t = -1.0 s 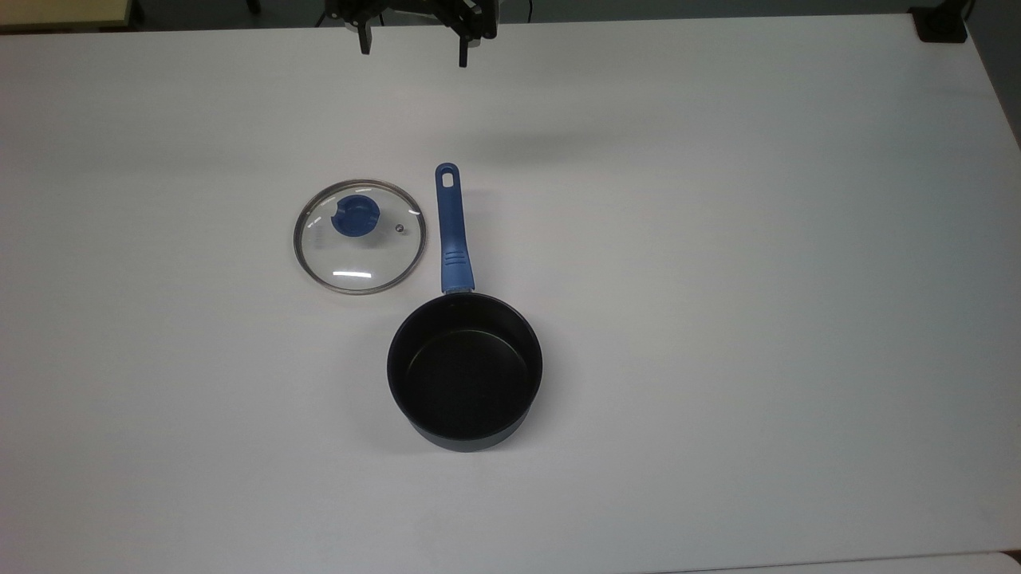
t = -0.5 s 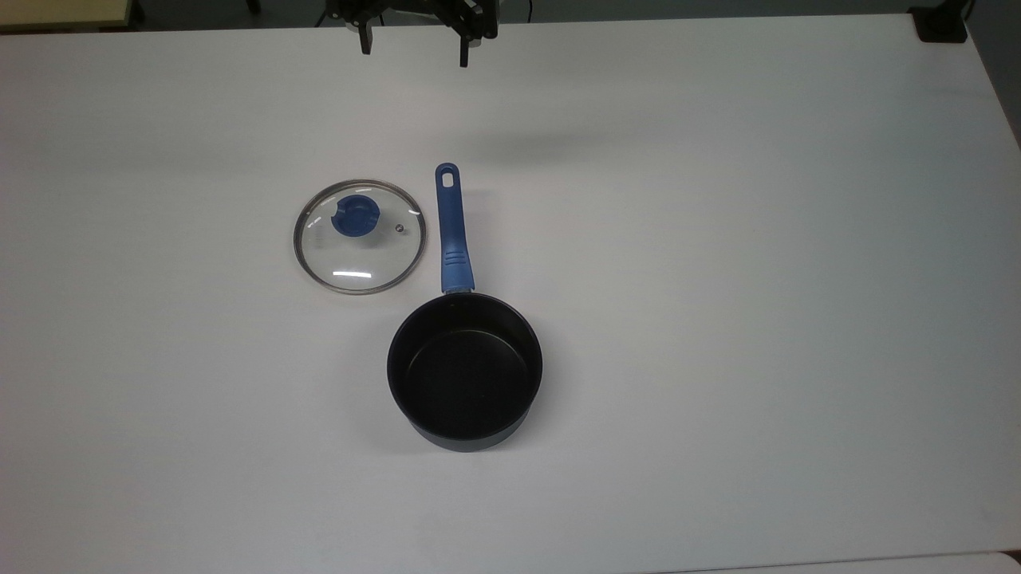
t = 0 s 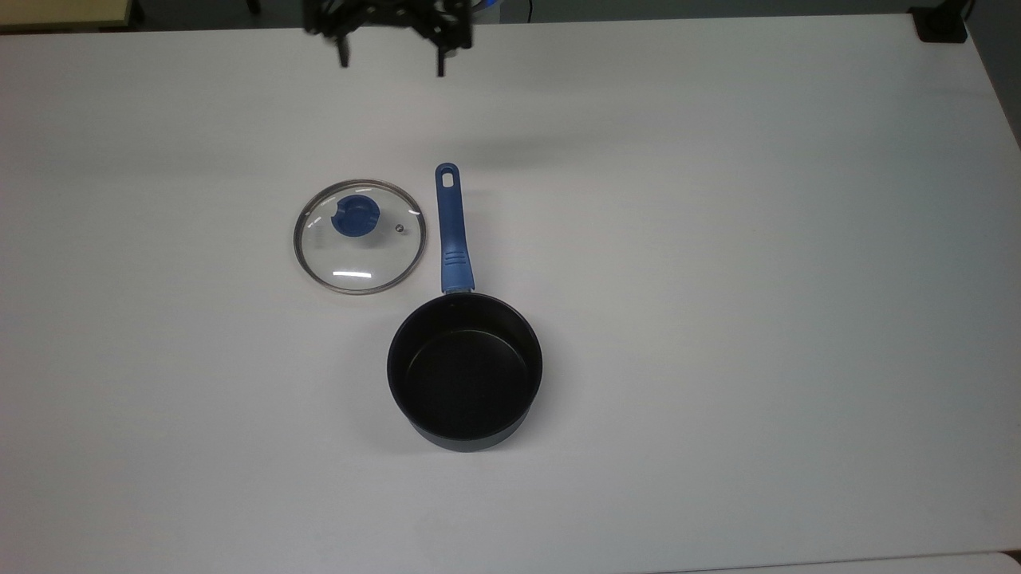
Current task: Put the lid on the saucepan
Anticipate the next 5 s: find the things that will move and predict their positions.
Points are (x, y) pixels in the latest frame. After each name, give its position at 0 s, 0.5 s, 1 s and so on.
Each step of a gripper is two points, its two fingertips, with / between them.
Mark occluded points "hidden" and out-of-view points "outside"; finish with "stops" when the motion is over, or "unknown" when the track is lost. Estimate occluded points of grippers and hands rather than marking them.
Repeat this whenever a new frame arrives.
glass lid with blue knob: (361, 236) (361, 236) (361, 236) (363, 237) (363, 239) (337, 251) (386, 306) (459, 350) (458, 357) stops
gripper: (348, 61)/(436, 69) (289, 107)/(368, 107) (295, 163)/(365, 172) (325, 208)/(390, 222) (352, 228)/(391, 236) (294, 231)/(336, 241) (367, 294)/(416, 300) (435, 332)/(486, 336) (435, 339)/(488, 343) (421, 332)/(503, 338) (403, 162)/(490, 170)

